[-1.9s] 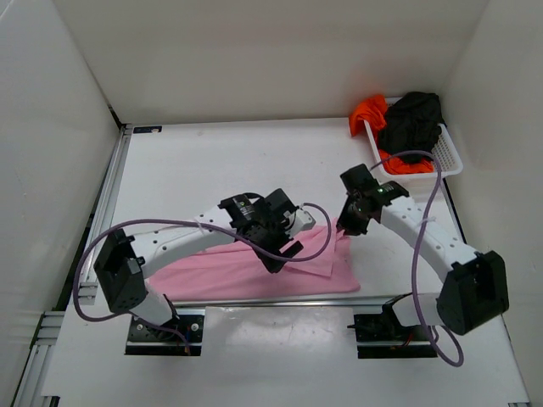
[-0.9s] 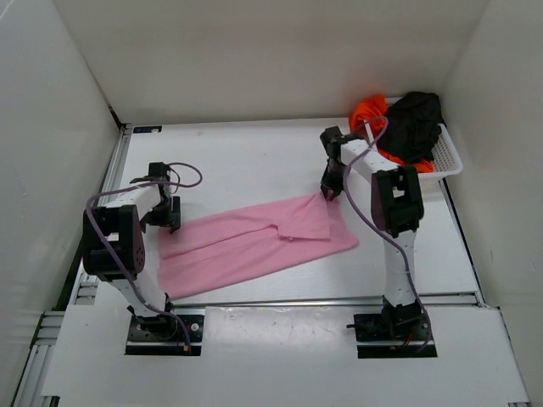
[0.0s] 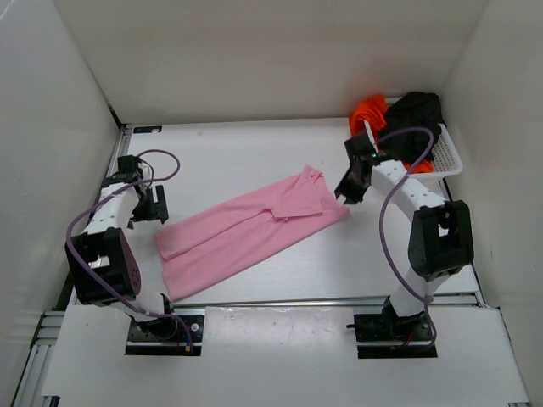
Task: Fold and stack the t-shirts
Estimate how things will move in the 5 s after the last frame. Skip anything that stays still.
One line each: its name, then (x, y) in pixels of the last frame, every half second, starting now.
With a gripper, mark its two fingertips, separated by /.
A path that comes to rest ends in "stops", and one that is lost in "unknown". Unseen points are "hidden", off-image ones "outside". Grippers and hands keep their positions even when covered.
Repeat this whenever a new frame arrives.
pink t-shirt: (245, 231) (241, 229) (245, 216) (245, 215) (245, 215) (245, 215) (245, 215) (249, 215) (262, 215) (269, 213) (269, 213)
robot's left gripper: (134, 227)/(161, 222) (128, 240)/(155, 233) (135, 245)/(161, 238) (147, 245)/(172, 238) (127, 231)/(155, 222) (120, 235)/(150, 226) (115, 241)/(146, 231) (121, 245)/(152, 236) (176, 244)/(202, 248) (207, 224)/(231, 240) (209, 267)/(228, 275)
robot's right gripper: (338, 198)/(344, 201) (331, 213)/(335, 217) (307, 144)/(310, 148) (319, 151)/(326, 157) (300, 246)/(314, 254) (269, 266)/(281, 275) (242, 279)/(251, 287) (244, 288)/(244, 288) (296, 277)/(296, 277) (300, 266)/(312, 272) (299, 271)/(312, 276)

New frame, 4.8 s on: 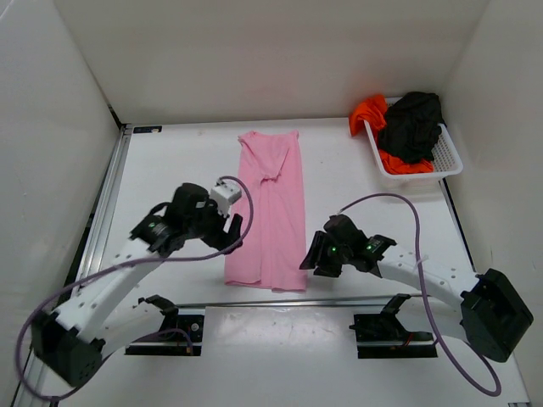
pink t-shirt: (269, 213) (269, 213) (269, 213) (269, 213) (269, 213) (268, 211) (268, 186) (268, 181) (268, 179) stops
robot's left gripper: (223, 229)/(241, 242) (216, 265)/(234, 273) (225, 269)/(238, 274) (226, 272)/(237, 276) (228, 275)/(233, 277) (229, 271)/(229, 271) (235, 210)/(235, 210) (234, 198)/(234, 198) (236, 195)/(236, 195) (230, 186)/(243, 186) (211, 189)/(229, 190)
robot's right gripper: (301, 266)/(313, 272) (301, 276)/(314, 281) (300, 279)/(313, 284) (294, 279)/(306, 283) (295, 280)/(304, 284) (298, 279)/(298, 279) (299, 212)/(299, 212) (298, 190)/(298, 190) (299, 191)/(299, 191) (296, 181)/(305, 186) (310, 201)/(324, 209)

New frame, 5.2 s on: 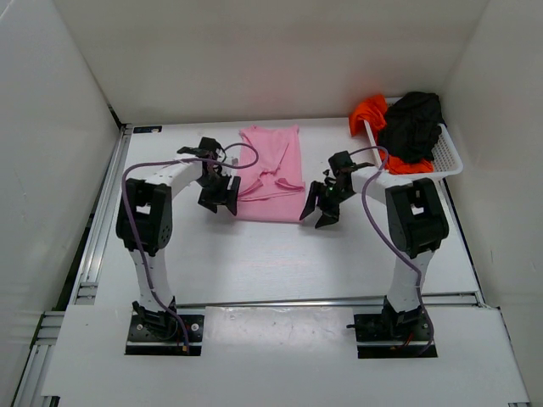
pink t-shirt: (268, 176) (268, 176) (269, 197) (272, 218) (275, 225) stops
robot's left gripper: (217, 211)/(235, 213) (231, 213)/(233, 213) (230, 231)/(230, 231) (213, 239)/(234, 255) (252, 232)/(269, 253) (260, 236)/(276, 257) (264, 241)/(273, 254) (258, 225)/(269, 238) (250, 195)/(267, 208) (216, 225)/(238, 241) (211, 230)/(233, 241)
robot's right gripper: (301, 218)/(315, 226) (298, 222)/(300, 223) (305, 232)/(305, 232) (318, 271)/(318, 271) (318, 273)/(318, 273) (319, 273)/(319, 273) (318, 273)/(318, 273) (320, 276)/(320, 276) (320, 276)/(320, 276) (315, 273)/(326, 277) (314, 265)/(329, 269)

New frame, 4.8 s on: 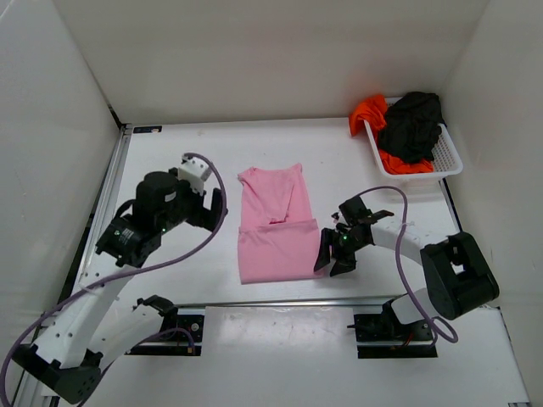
robot's left gripper: (201, 195)/(227, 209) (215, 260)/(234, 269) (230, 264)/(244, 272) (239, 269)/(247, 275) (225, 281)/(238, 285) (219, 292)/(235, 293) (219, 274)/(236, 277) (216, 269)/(228, 272) (229, 269)/(240, 273) (234, 274)/(238, 275) (232, 278)/(232, 278)
robot's right gripper: (315, 269)/(329, 273) (315, 268)/(329, 274) (312, 268)/(325, 274) (315, 270)/(322, 273) (307, 277)/(307, 277) (305, 278)/(305, 278) (305, 278)/(305, 278) (304, 275)/(304, 275) (304, 275)/(304, 275) (304, 275)/(304, 275) (306, 271)/(306, 271)

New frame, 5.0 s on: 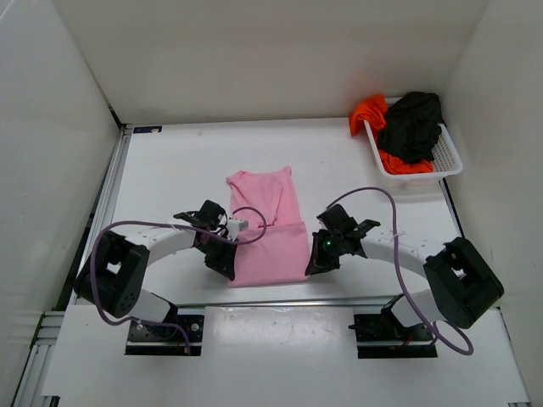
pink t-shirt: (266, 228) (266, 221) (268, 207) (267, 197) (264, 190) (264, 188) (264, 188) (263, 189) (262, 191) (262, 193) (262, 205)
robot's left gripper: (233, 278)/(233, 278) (232, 259)/(232, 259) (236, 223)/(236, 223) (232, 201)/(232, 201) (227, 184)/(230, 184) (211, 169)/(224, 167) (218, 158)/(237, 160) (216, 201)/(237, 201) (224, 207)/(231, 207) (228, 211)/(229, 211) (226, 224)/(226, 224)
robot's right gripper: (306, 272)/(306, 272) (303, 251)/(303, 251) (306, 214)/(306, 214) (297, 185)/(297, 185) (297, 180)/(297, 180) (301, 159)/(307, 166) (303, 173)/(314, 180) (288, 212)/(301, 218) (296, 219)/(308, 225) (287, 213)/(299, 219) (291, 228)/(291, 228)

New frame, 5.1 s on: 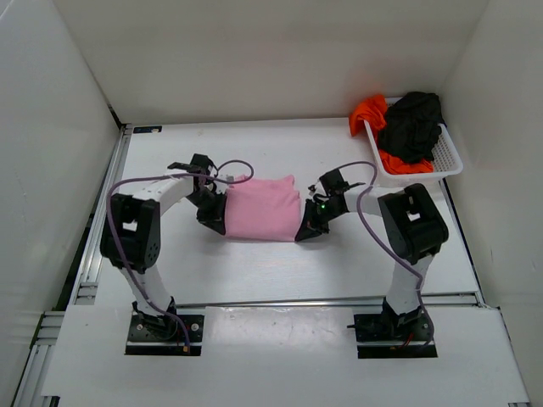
pink t-shirt: (262, 209) (266, 226) (266, 226) (266, 225) (265, 221) (264, 212) (264, 199) (265, 188) (264, 189) (263, 195) (262, 200)
robot's left gripper: (224, 233)/(225, 233) (212, 243)/(228, 247) (225, 205)/(241, 208) (231, 206)/(236, 206) (234, 204)/(234, 204) (230, 184)/(230, 184) (234, 178)/(234, 178) (233, 161)/(239, 162) (216, 172)/(236, 172) (218, 194)/(232, 193) (224, 208)/(233, 207)
robot's right gripper: (296, 239)/(296, 239) (303, 252)/(314, 255) (299, 212)/(311, 214) (300, 212)/(306, 214) (303, 212)/(303, 212) (304, 192)/(304, 192) (298, 179)/(298, 179) (300, 163)/(307, 168) (313, 189)/(313, 189) (297, 198)/(297, 198) (291, 208)/(291, 208)

